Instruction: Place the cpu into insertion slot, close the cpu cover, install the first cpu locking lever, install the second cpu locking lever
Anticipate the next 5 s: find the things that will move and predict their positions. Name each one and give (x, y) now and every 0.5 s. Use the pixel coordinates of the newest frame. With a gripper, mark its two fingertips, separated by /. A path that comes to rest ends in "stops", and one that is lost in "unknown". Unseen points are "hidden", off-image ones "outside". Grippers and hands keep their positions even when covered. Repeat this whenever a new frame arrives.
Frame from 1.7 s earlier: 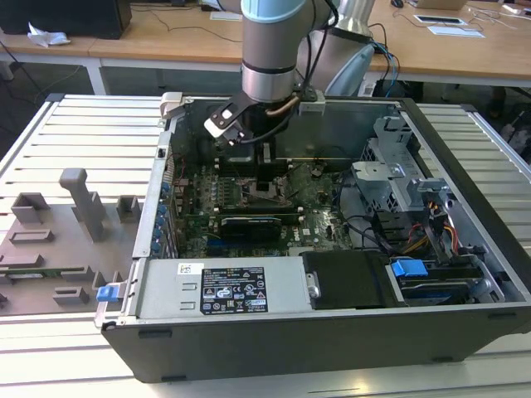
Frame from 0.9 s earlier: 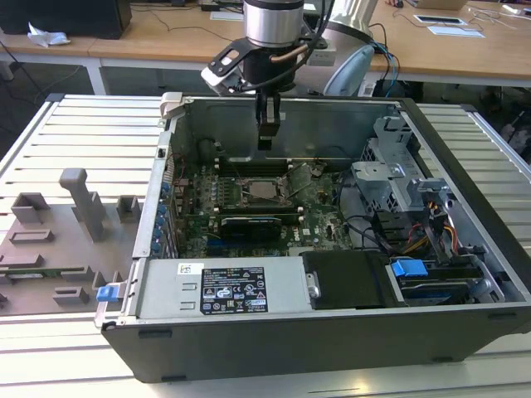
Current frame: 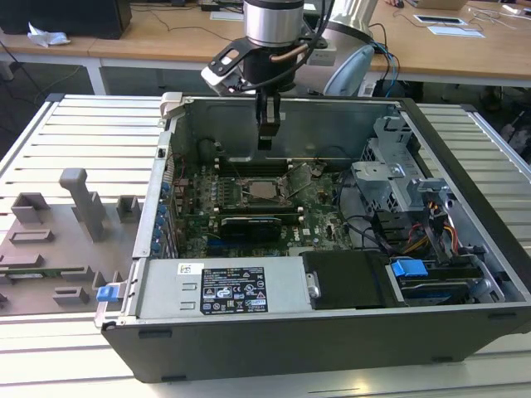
gripper: (264, 150)/(264, 149) (266, 149)/(266, 149) (274, 150)/(274, 149) (285, 150)/(285, 149) (291, 150)/(291, 149) (299, 150)/(299, 149) (306, 150)/(306, 149) (314, 150)/(314, 150) (320, 150)/(320, 150) (328, 150)/(328, 150) (333, 150)/(333, 150)

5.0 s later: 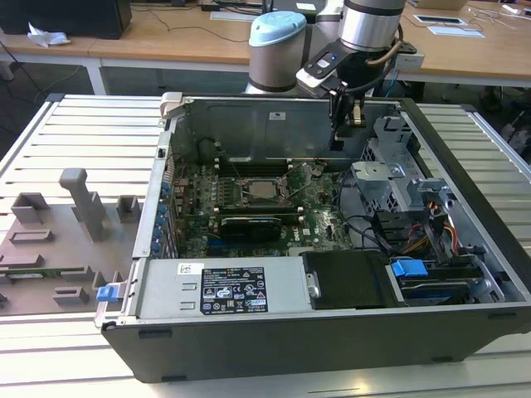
gripper: (333, 150)/(333, 150) (339, 150)/(339, 150) (345, 150)/(345, 150) (351, 150)/(351, 150) (357, 150)/(356, 150) (363, 150)/(363, 150) (369, 150)/(369, 150) (372, 150)/(372, 150) (371, 150)/(371, 150) (364, 150)/(364, 150) (360, 150)/(359, 150)

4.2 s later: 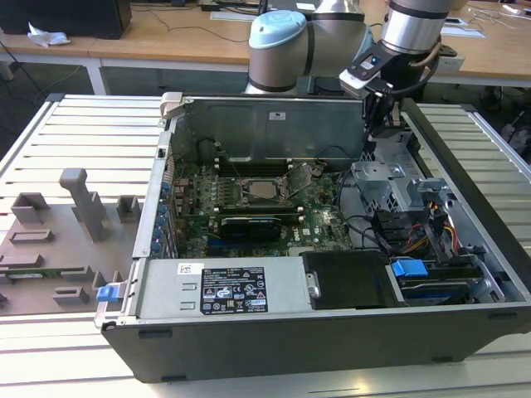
gripper: (368, 150)/(368, 150) (363, 150)/(363, 150) (356, 150)/(356, 150) (353, 150)/(353, 150) (350, 150)/(350, 150) (347, 150)/(347, 150) (345, 151)/(344, 151) (344, 153)/(344, 153) (343, 155)/(343, 155) stops

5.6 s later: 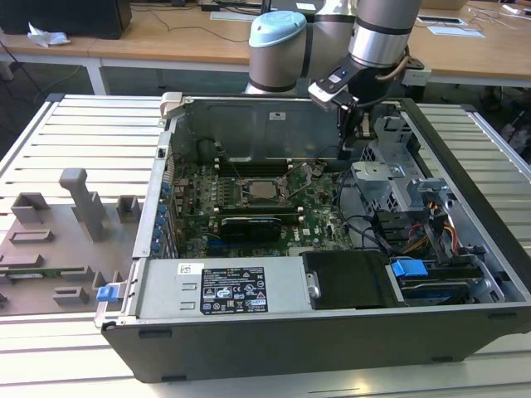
metal CPU socket cover: (298, 179) (298, 179) (298, 179) (298, 179) (298, 179) (298, 179) (298, 179) (297, 179) (293, 178) (290, 177) (287, 177)
gripper: (342, 159)/(342, 159) (341, 161)/(341, 160) (340, 163)/(340, 162) (337, 165)/(337, 165) (334, 168)/(334, 168) (329, 171)/(329, 171) (322, 173)/(322, 173) (314, 174)/(314, 173) (307, 174)/(307, 174) (303, 174)/(303, 174) (299, 174)/(299, 174)

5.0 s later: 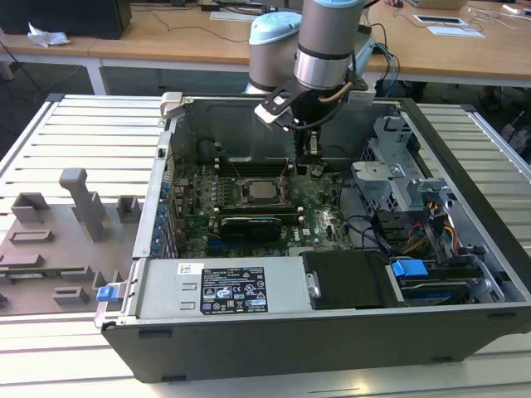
metal CPU socket cover: (287, 177) (284, 176) (279, 178) (267, 186) (262, 190) stops
gripper: (299, 174)/(299, 174) (293, 174)/(293, 174) (289, 174)/(289, 174) (287, 174)/(287, 174) (275, 177)/(275, 177) (259, 182)/(259, 181) (248, 185)/(248, 185) (245, 187)/(245, 187) (249, 187)/(249, 187) (258, 187)/(258, 187) (268, 187)/(268, 187)

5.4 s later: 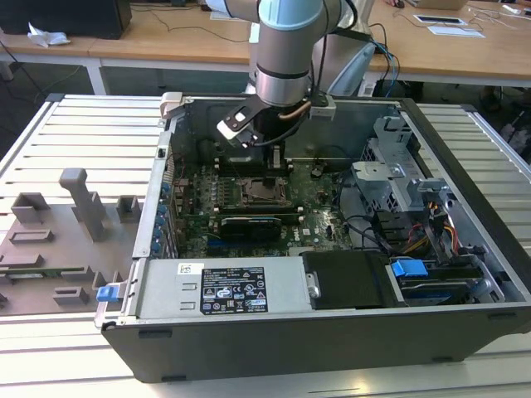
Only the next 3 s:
gripper: (269, 185)/(269, 185) (265, 187)/(265, 187) (267, 173)/(267, 173) (268, 165)/(268, 165) stops

